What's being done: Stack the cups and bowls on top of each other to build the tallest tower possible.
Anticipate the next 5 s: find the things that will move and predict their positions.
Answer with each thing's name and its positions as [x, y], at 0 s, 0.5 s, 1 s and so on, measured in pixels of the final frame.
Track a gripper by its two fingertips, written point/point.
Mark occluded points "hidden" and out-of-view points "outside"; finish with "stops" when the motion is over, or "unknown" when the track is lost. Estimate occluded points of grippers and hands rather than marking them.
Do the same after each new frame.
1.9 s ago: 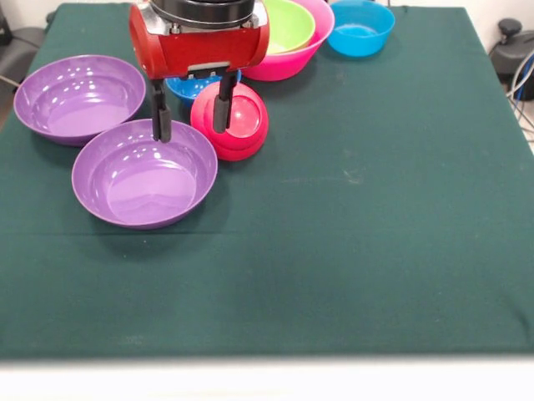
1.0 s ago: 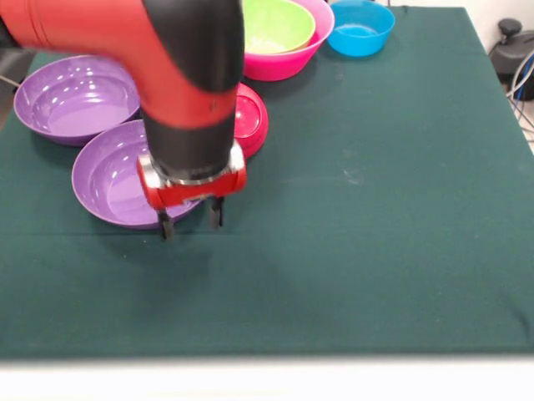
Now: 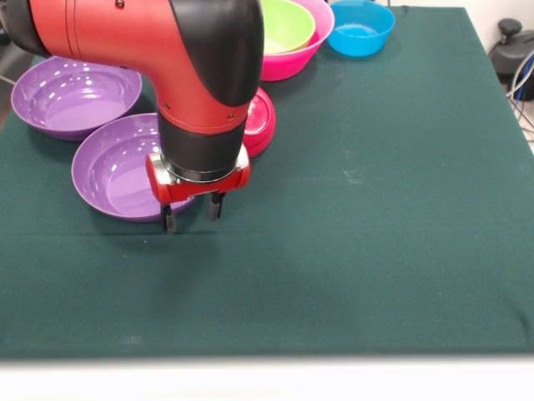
purple bowl: [143, 167] [143, 167] [143, 167] [143, 167] [143, 162] [135, 161] [131, 158] [132, 157] [132, 157] [126, 161] [126, 168]
robot gripper: [170, 232]/[214, 220] [157, 224]/[204, 214] [148, 202]/[198, 195] [148, 184]/[198, 184] [153, 190]/[200, 194] [155, 188]/[201, 192] [151, 187]/[196, 190] [151, 188]/[197, 191] [153, 188]/[199, 192] [155, 187]/[202, 191] [157, 188]/[204, 191]

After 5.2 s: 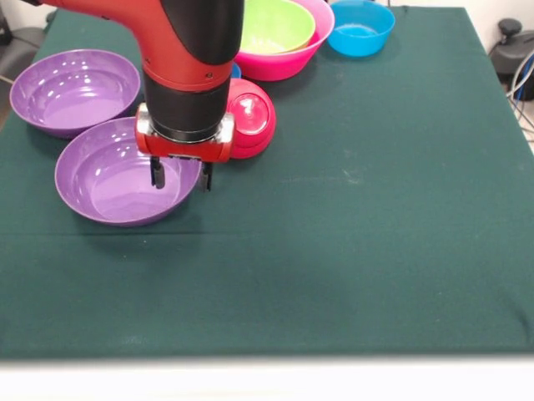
purple bowl: [128, 171] [128, 172] [126, 177] [124, 176] [119, 160] [102, 148] [80, 157] [88, 141] [85, 95] [63, 57] [53, 53]
purple bowl: [75, 94] [75, 94] [75, 94] [75, 94] [75, 94] [75, 94] [75, 94] [73, 77] [70, 60] stops
robot gripper: [159, 188]/[205, 191] [165, 197]/[209, 199] [171, 206]/[197, 209] [173, 202]/[193, 204] [176, 165]/[194, 167] [165, 145]/[185, 146] [143, 155]/[162, 156] [143, 139]/[160, 139] [135, 92]/[152, 90] [114, 55]/[131, 54] [103, 48]/[120, 50]

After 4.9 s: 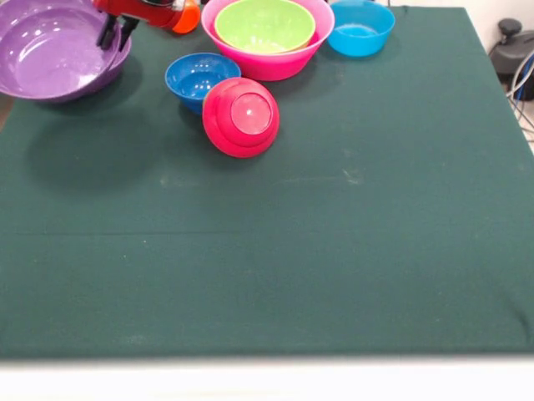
purple bowl: [53, 53] [57, 55] [63, 42] [73, 46] [72, 48] [72, 48] [72, 48] [72, 47] [75, 46] [86, 48] [86, 48]
purple bowl: [69, 58] [69, 57] [71, 54] [72, 54] [72, 54] [72, 54] [72, 54] [72, 54] [75, 54] [86, 54] [86, 54]
robot gripper: [103, 48]/[120, 50] [106, 46]/[122, 48] [113, 35]/[129, 38] [103, 21]/[141, 30] [96, 18]/[136, 27] [96, 21]/[136, 29] [103, 42]/[142, 48] [111, 53]/[144, 58] [126, 60]/[137, 61] [121, 67]/[140, 69] [111, 71]/[151, 76]

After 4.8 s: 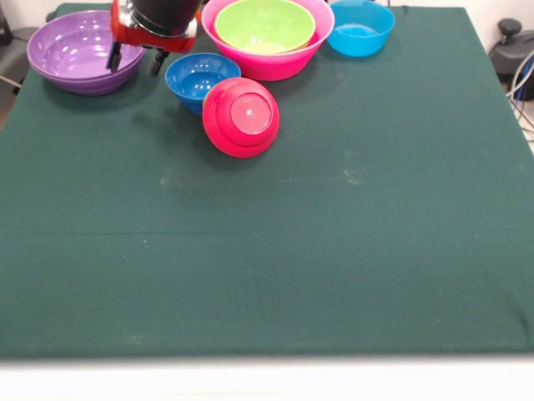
purple bowl: [86, 48] [86, 48] [86, 48] [86, 48] [86, 43] [83, 40] [77, 40] [69, 42] [63, 45] stops
purple bowl: [86, 54] [86, 54] [86, 54] [86, 54] [86, 49] [83, 44] [77, 45] [68, 49] [63, 52] stops
robot gripper: [112, 71]/[152, 76] [110, 72]/[150, 77] [104, 60]/[146, 66] [102, 63]/[144, 68] [108, 81]/[147, 85] [115, 90]/[152, 94] [118, 84]/[155, 88] [109, 58]/[147, 64] [95, 33]/[135, 41] [91, 33]/[131, 41] [97, 40]/[135, 47]

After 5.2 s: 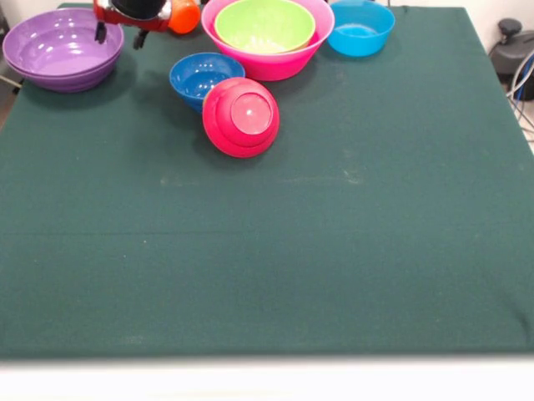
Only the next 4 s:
purple bowl: [63, 45] [64, 45] [64, 44] [65, 49] [78, 69] [95, 83] [102, 141] [139, 155] [156, 104]
purple bowl: [63, 52] [64, 51] [64, 50] [65, 55] [78, 74] [95, 89] [103, 148] [139, 160] [157, 110]
robot gripper: [100, 43]/[137, 48] [110, 51]/[141, 55] [111, 50]/[126, 54] [111, 50]/[126, 53] [124, 48]/[139, 46] [149, 62]/[169, 56] [163, 114]/[191, 103] [198, 129]/[221, 124] [208, 84]/[226, 81]

